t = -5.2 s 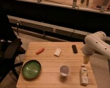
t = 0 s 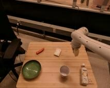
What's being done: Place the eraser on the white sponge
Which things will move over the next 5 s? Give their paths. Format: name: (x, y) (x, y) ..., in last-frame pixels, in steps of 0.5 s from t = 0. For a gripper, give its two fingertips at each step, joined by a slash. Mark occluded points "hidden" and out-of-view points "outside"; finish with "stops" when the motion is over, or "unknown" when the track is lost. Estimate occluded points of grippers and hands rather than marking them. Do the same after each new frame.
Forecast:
robot's right gripper: (75, 56)/(70, 46) (72, 55)/(66, 45) (70, 55)/(64, 45) (68, 54)/(62, 44) (70, 53)/(64, 43) (70, 52)/(64, 43) (70, 52)/(64, 43) (71, 51)/(65, 42) (71, 51)/(65, 42) stops

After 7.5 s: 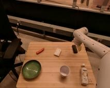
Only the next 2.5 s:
robot's right gripper: (79, 51)/(73, 43) (80, 51)/(72, 44) (80, 51)/(72, 45) (80, 52)/(72, 46) (79, 53)/(71, 47) (78, 54)/(71, 48)

